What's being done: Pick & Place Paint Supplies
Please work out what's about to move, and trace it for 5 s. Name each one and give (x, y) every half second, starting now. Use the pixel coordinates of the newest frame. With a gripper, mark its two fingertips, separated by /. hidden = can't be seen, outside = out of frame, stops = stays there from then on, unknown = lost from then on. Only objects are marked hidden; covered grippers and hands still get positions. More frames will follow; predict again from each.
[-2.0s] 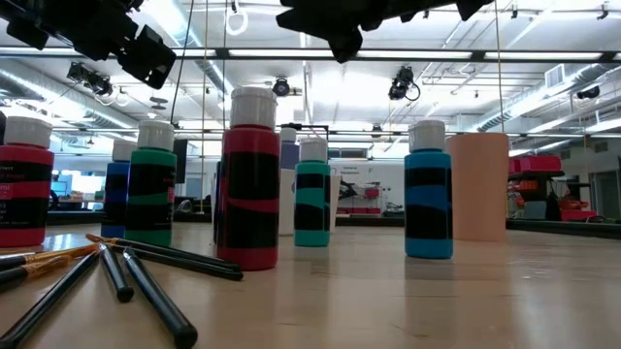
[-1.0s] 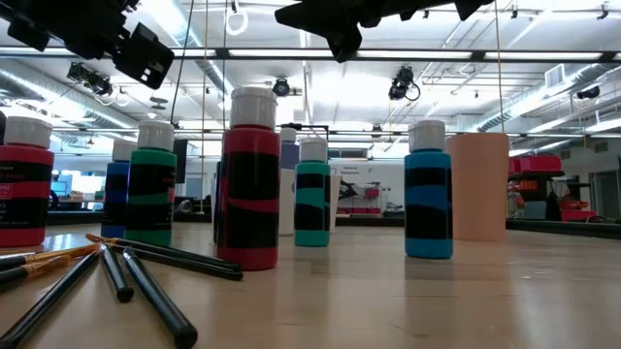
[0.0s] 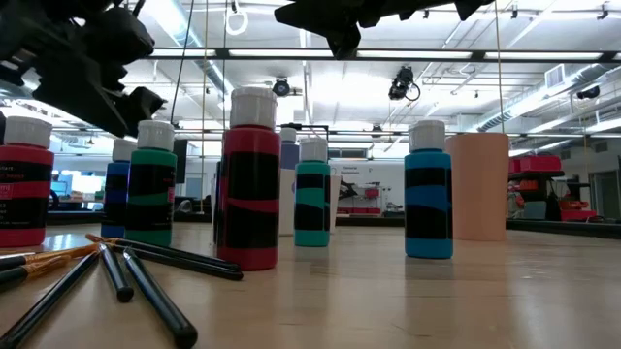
dark blue paint bottle: (119, 190) (118, 190) hidden (225, 107) hidden hidden hidden hidden hidden hidden hidden
white plastic bin: (288, 202) (288, 202) (288, 202) (288, 202) (273, 202) (267, 202) stops
robot's left gripper: (156, 143)/(125, 132) (156, 165)/(130, 158) (157, 156)/(145, 153) (231, 81)/(232, 79) (238, 157)/(240, 158) (234, 176)/(238, 178) (236, 167)/(241, 170) (241, 102)/(237, 94) (201, 82)/(181, 61) (98, 93)/(52, 55) (61, 138)/(12, 118)
robot's right gripper: outside/(277, 14) outside/(278, 14) outside/(278, 16) outside/(278, 16) outside/(278, 16) (284, 2)/(280, 21) stops

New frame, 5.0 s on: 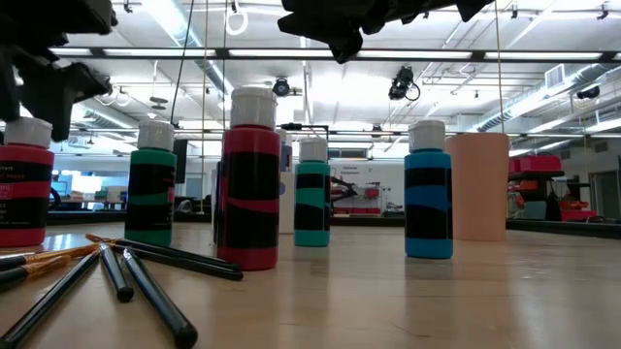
bright red paint bottle: (22, 183) (26, 183) (124, 127) (190, 120) (221, 145) hidden hidden hidden hidden hidden hidden
robot's left gripper: (61, 138)/(12, 118) (52, 143)/(25, 134) (138, 99)/(120, 90) (204, 91)/(196, 87) (226, 126)/(223, 124) (228, 164)/(226, 164) (232, 172)/(230, 172) (233, 177)/(231, 178) (238, 164)/(235, 168) (244, 106)/(242, 103) (218, 53)/(211, 42)
robot's right gripper: (286, 4)/(281, 24) (286, 4)/(281, 23) (286, 4)/(281, 23) (286, 4)/(281, 23) (286, 4)/(281, 23) (287, 8)/(282, 26) (288, 9)/(283, 27) (288, 9)/(283, 28) (288, 9)/(283, 28) (291, 17)/(286, 35) (296, 27)/(290, 44)

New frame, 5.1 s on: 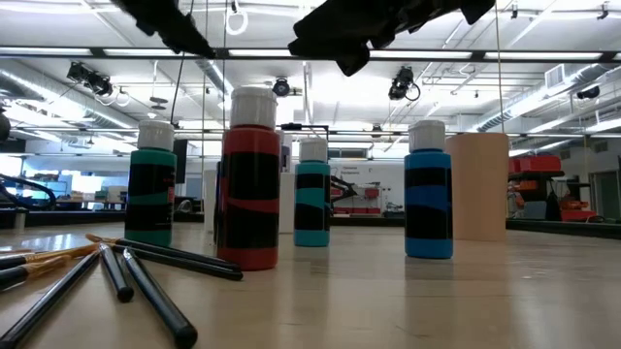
teal paint bottle: (312, 193) (312, 193) (312, 193) (312, 193) (307, 176) (293, 133) (287, 134) (286, 164) (285, 194) stops
robot's left gripper: (212, 59)/(205, 49) (212, 75)/(199, 60) (210, 85)/(195, 70) stops
robot's right gripper: (298, 32)/(292, 49) (302, 40)/(296, 56) (306, 65)/(299, 78) (302, 112)/(297, 121) (306, 148)/(302, 154) (302, 116)/(298, 123) (276, 67)/(278, 71) (285, 132)/(289, 134) (281, 168)/(285, 169) (276, 173)/(282, 173) (270, 125)/(275, 130)

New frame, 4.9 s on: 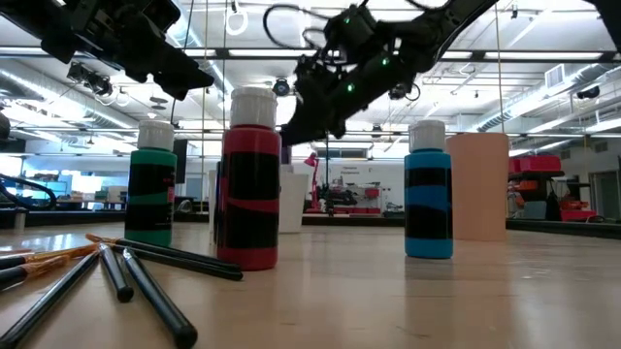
navy paint bottle: (232, 192) (232, 192) (231, 188) (231, 183) (230, 179) hidden hidden hidden hidden hidden hidden
robot's right gripper: (273, 139)/(279, 142) (254, 93)/(254, 108) (239, 116)/(242, 132) (229, 150)/(233, 162) (227, 125)/(231, 131) (244, 89)/(251, 93) (253, 147)/(261, 146) (252, 171)/(259, 170) (251, 164)/(261, 162) (248, 136)/(260, 135) (224, 78)/(231, 86)

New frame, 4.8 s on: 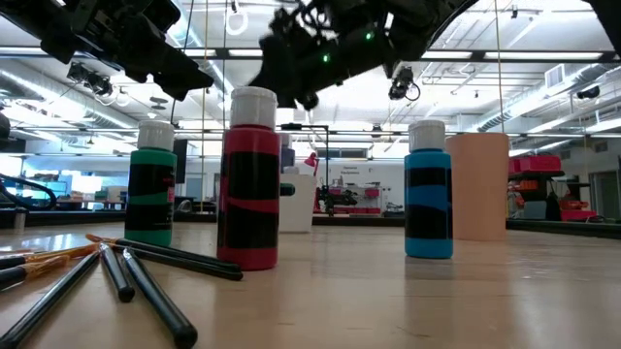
crimson paint bottle: (249, 180) (249, 180) (249, 180) (249, 180) (249, 180) (251, 180) (240, 81) (266, 120) (280, 158) (276, 186) (274, 196)
robot's right gripper: (232, 98)/(241, 102) (217, 41)/(217, 61) outside (244, 11)/(225, 50) (251, 81)/(230, 113) (242, 95)/(231, 112) (241, 13)/(231, 30) (265, 63)/(265, 67) (268, 128)/(270, 130) (263, 170)/(266, 170) (259, 166)/(264, 165)

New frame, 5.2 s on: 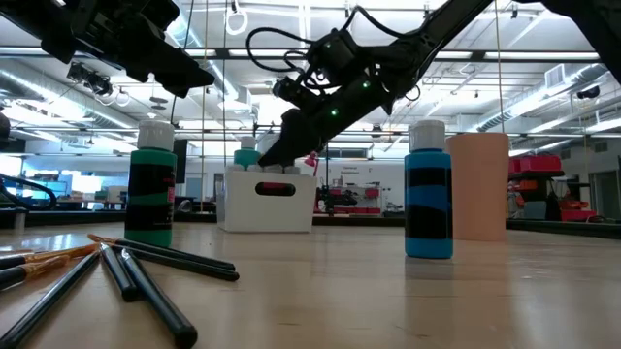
green paint bottle: (151, 184) (151, 184) (151, 184) (151, 184) (151, 184) (151, 184) (145, 184) (161, 177) (223, 141) (245, 161) (239, 193)
robot's left gripper: (212, 80)/(197, 67) (212, 80)/(197, 67) (199, 63)/(176, 43) (202, 71)/(170, 50) (191, 85)/(151, 61) (185, 134)/(144, 114) (180, 146)/(141, 129) (186, 136)/(161, 127) (250, 81)/(251, 79) (245, 148)/(249, 146) (240, 175)/(245, 177)
robot's right gripper: (258, 162)/(263, 161) (243, 108)/(246, 112) (245, 68)/(244, 78) (321, 37)/(309, 56) (363, 22)/(347, 42) (385, 26)/(367, 45) stops

